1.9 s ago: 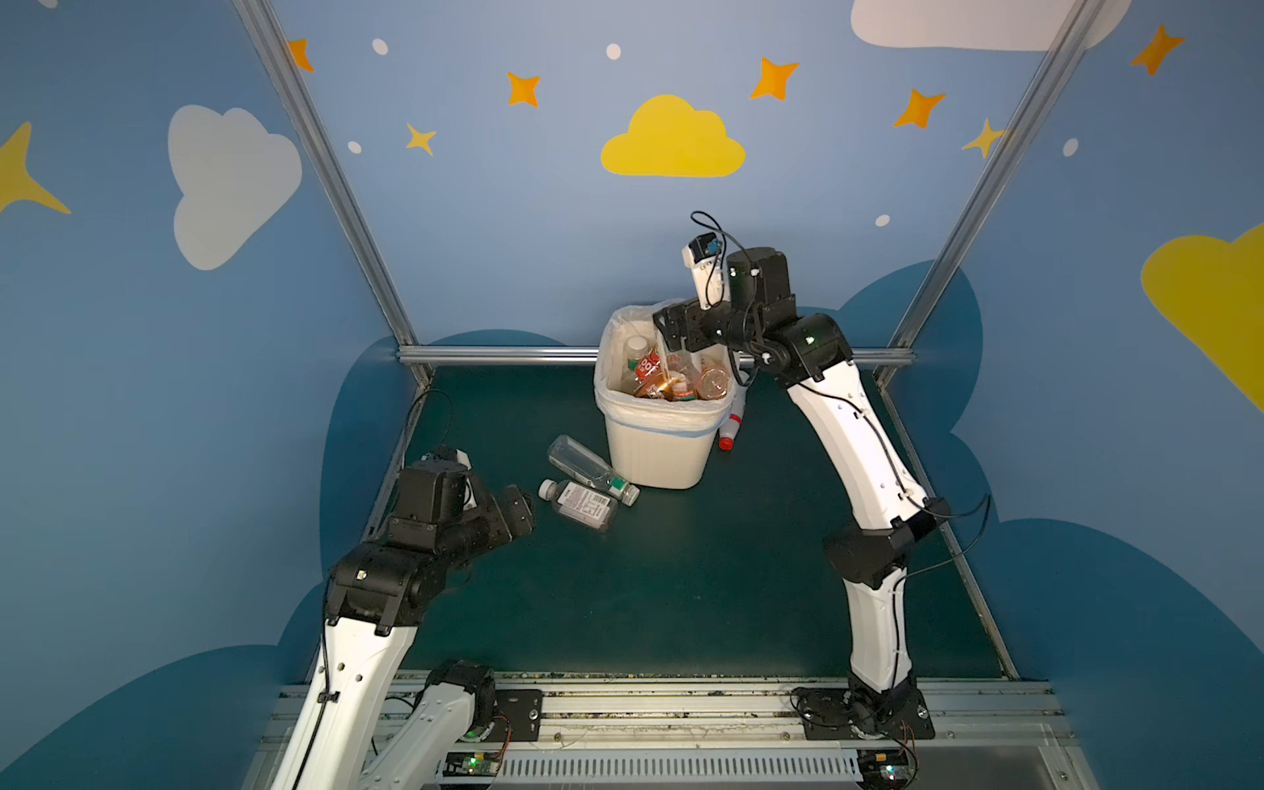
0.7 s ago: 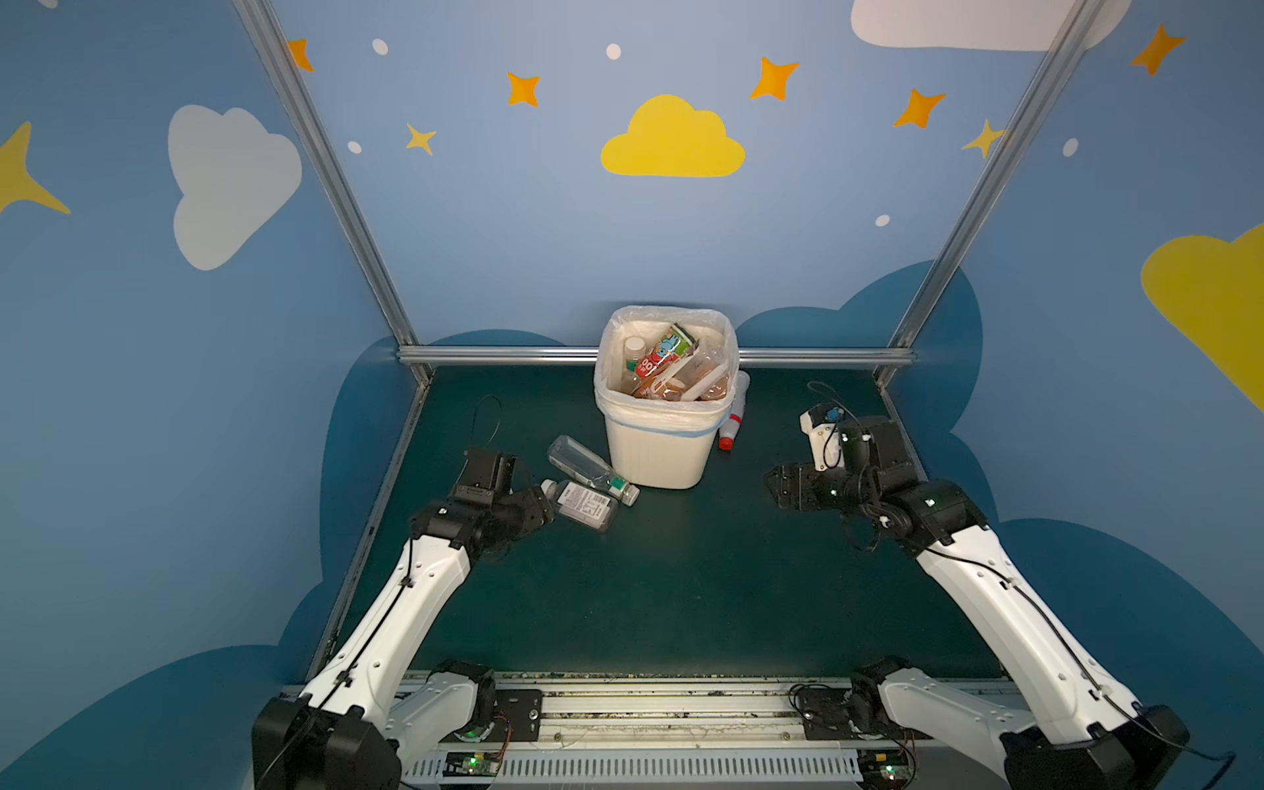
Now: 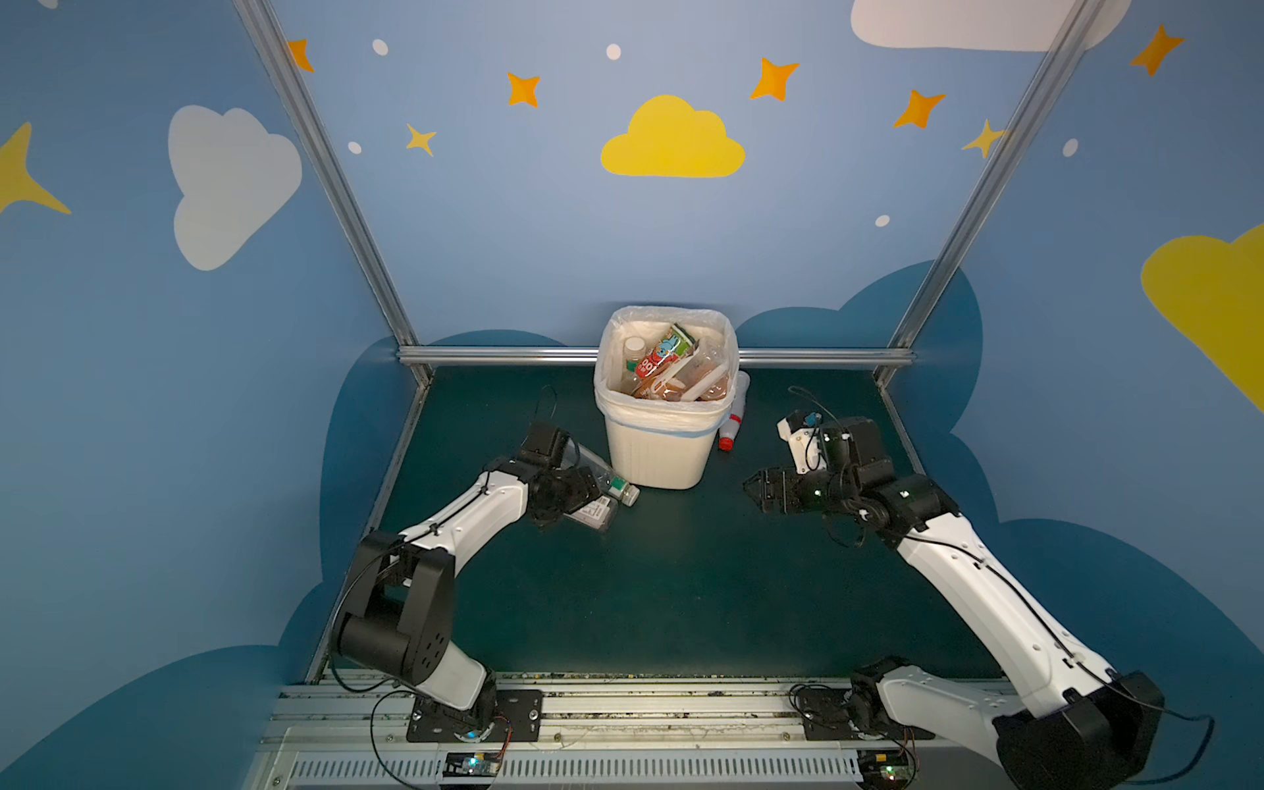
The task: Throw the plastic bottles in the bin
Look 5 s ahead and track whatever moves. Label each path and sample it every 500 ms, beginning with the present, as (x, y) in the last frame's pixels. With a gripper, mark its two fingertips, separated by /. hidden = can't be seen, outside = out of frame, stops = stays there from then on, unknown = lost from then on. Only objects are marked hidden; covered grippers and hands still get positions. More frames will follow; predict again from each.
clear bottle with white label: (583, 506) (587, 506) (576, 507) (565, 509) (554, 509) (550, 508) (541, 476) (575, 419) (642, 361) stops
left gripper: (591, 474)/(589, 506) (608, 476)/(600, 508) (598, 486)/(576, 512) (587, 496)/(552, 517) (577, 496)/(532, 515) (572, 493)/(528, 509) (559, 460)/(523, 480) (580, 396)/(560, 428) (628, 326)/(628, 371) (598, 408)/(603, 451) (569, 489)/(578, 531)
right gripper: (747, 480)/(756, 508) (752, 474)/(760, 504) (759, 474)/(766, 503) (765, 474)/(771, 502) (767, 473)/(772, 502) (768, 471)/(772, 501) (767, 469)/(772, 498) (765, 467)/(771, 497) (762, 466)/(770, 496) (761, 454)/(767, 483) (761, 443)/(763, 471)

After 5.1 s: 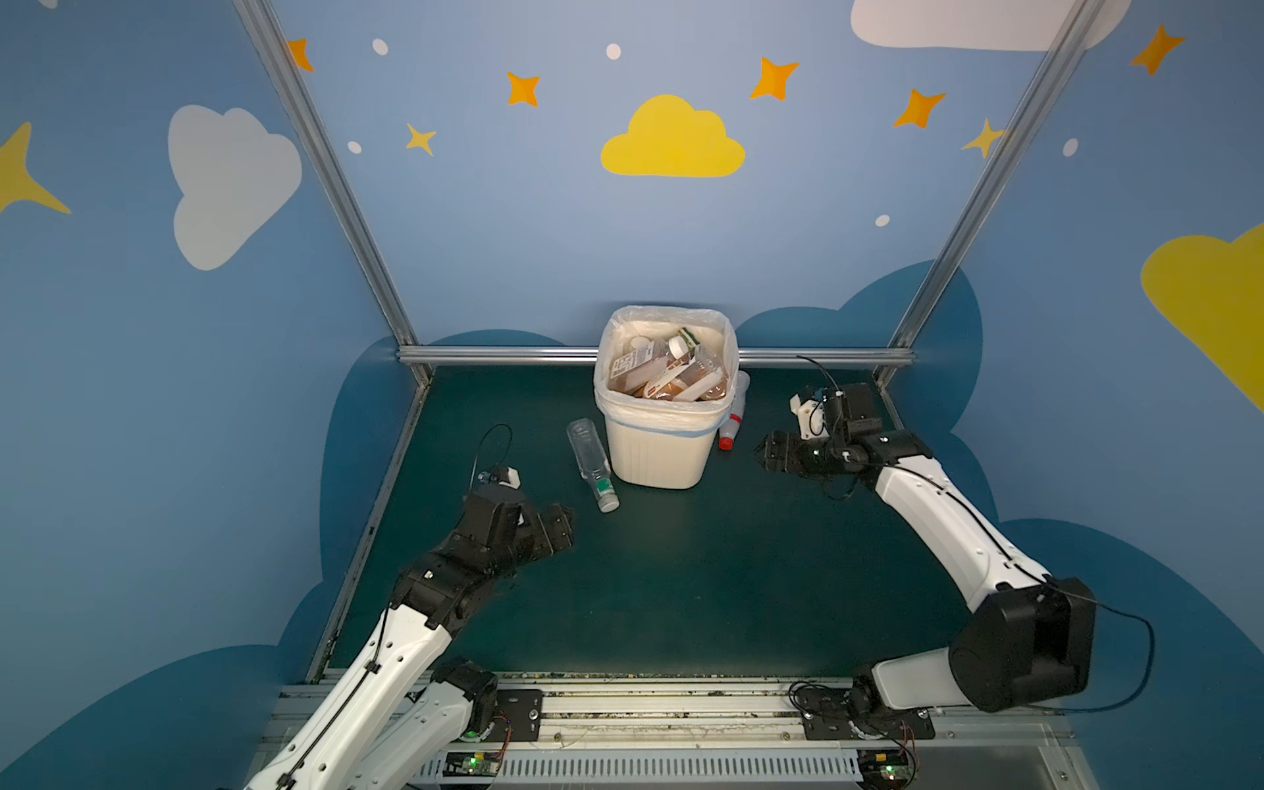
white bottle with red cap: (733, 411) (733, 411) (734, 411) (743, 408) (762, 403) (782, 397) (759, 372) (671, 321) (627, 328) (623, 338) (622, 338)
left gripper: (563, 506)/(573, 547) (567, 504)/(577, 544) (564, 504)/(574, 543) (563, 503)/(573, 542) (565, 500)/(575, 540) (566, 497)/(576, 538) (570, 485)/(579, 526) (578, 459)/(584, 499) (542, 413)/(554, 457) (540, 418)/(554, 459) (553, 437)/(565, 474)
right gripper: (760, 440)/(762, 468) (755, 396)/(757, 420) (746, 384)/(752, 405) (745, 383)/(755, 403) (760, 384)/(767, 405) (775, 385)/(779, 406) (752, 362)/(758, 388) (670, 305)/(686, 341) (687, 296)/(707, 337) (774, 322)/(789, 375) (781, 413)/(792, 456)

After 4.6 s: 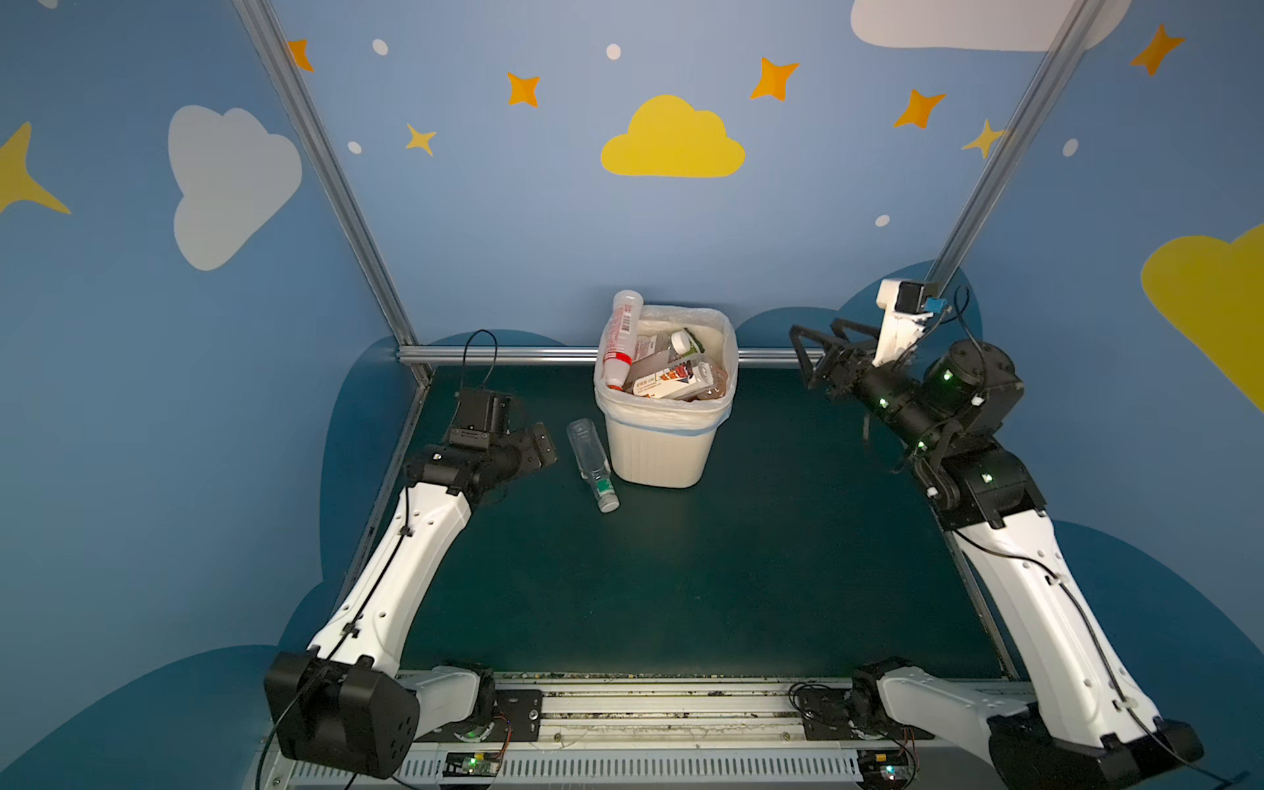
clear bottle with green label: (593, 462) (593, 462) (593, 462) (593, 462) (593, 463) (593, 466) (588, 465) (566, 458) (544, 452) (622, 317) (644, 318)
left gripper: (543, 423)/(557, 462) (555, 441)/(567, 477) (569, 447)/(576, 480) (583, 431)/(585, 463) (592, 427)/(584, 456) (598, 440)/(571, 462) (594, 440)/(567, 461) (573, 436)/(546, 457) (551, 433)/(526, 453) (628, 302)/(613, 346) (645, 305)/(637, 357)
right gripper: (792, 328)/(806, 383) (778, 434)/(788, 474) (766, 498)/(775, 529) (759, 500)/(769, 529) (756, 502)/(766, 529) (756, 502)/(766, 529) (757, 501)/(767, 529) (758, 498)/(768, 525) (760, 494)/(770, 522) stops

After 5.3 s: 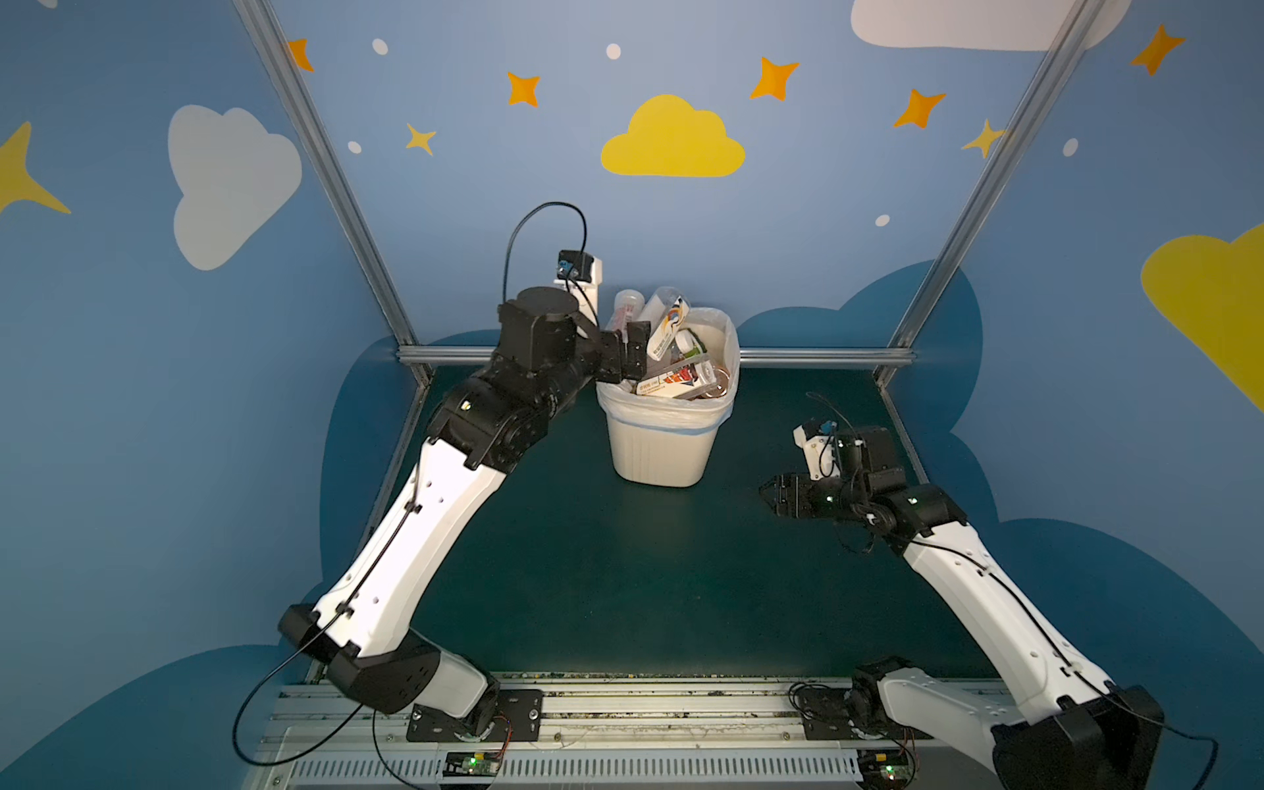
left gripper: (648, 322)/(644, 377) (553, 401)/(561, 450) (513, 462)/(525, 500) (513, 490)/(522, 521) (520, 486)/(525, 515) (530, 481)/(533, 510) stops
right gripper: (760, 486)/(770, 513) (766, 484)/(776, 513) (782, 486)/(790, 517) (793, 480)/(796, 514) (804, 485)/(801, 517) (802, 497)/(799, 527) (798, 482)/(798, 512) stops

